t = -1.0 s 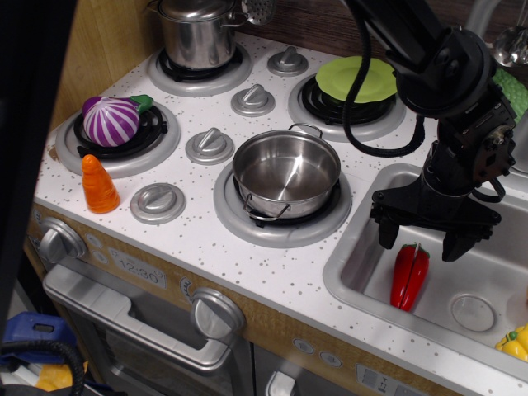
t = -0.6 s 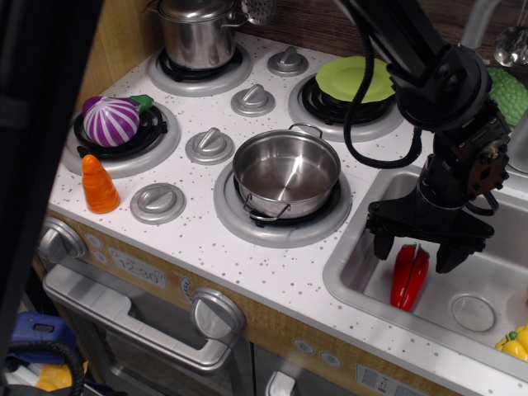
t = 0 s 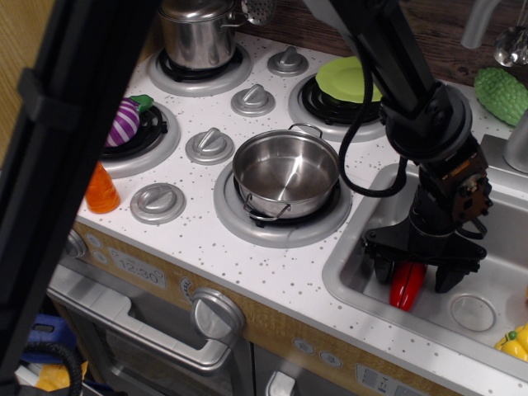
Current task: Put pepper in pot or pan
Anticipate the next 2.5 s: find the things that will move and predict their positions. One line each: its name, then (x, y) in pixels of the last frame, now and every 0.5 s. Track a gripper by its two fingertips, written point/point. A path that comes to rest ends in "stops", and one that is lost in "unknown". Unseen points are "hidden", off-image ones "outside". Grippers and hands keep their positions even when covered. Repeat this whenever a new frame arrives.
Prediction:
red chili pepper: (409, 276) (422, 287) (441, 238) (405, 163) (315, 142) (265, 168)
black robot gripper: (382, 282)/(441, 292) (398, 290)/(443, 299) (416, 232)/(462, 243) (379, 159)/(426, 176) (295, 135)/(340, 154) (252, 147)/(299, 164)

